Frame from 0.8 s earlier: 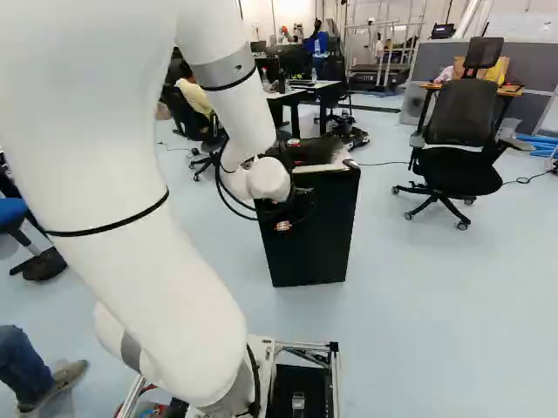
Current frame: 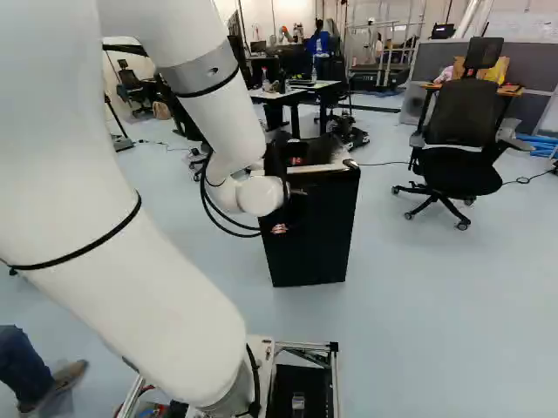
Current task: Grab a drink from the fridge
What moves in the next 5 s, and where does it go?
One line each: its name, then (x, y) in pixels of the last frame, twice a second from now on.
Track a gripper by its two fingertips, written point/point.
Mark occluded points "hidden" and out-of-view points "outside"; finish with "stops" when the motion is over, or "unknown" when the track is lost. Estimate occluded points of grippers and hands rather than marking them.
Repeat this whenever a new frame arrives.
black robot gripper: (276, 191)/(307, 193) (280, 182)/(312, 185) (282, 163)/(314, 162) (284, 155)/(315, 154) (285, 150)/(317, 149) (287, 150)/(318, 149) (289, 151)/(314, 150) (291, 149)/(307, 149) (291, 145)/(306, 145) stops

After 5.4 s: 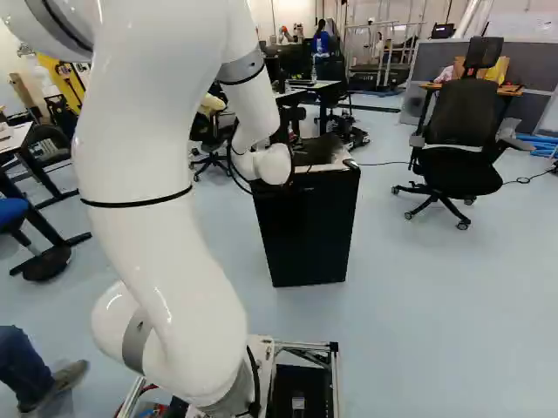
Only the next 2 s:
red soda can: (293, 143) (282, 148) (268, 160) (259, 177) (256, 186)
black robot gripper: (285, 145)/(302, 145) (274, 152)/(290, 152) (260, 164)/(278, 163) (250, 180)/(270, 178) (247, 189)/(268, 187)

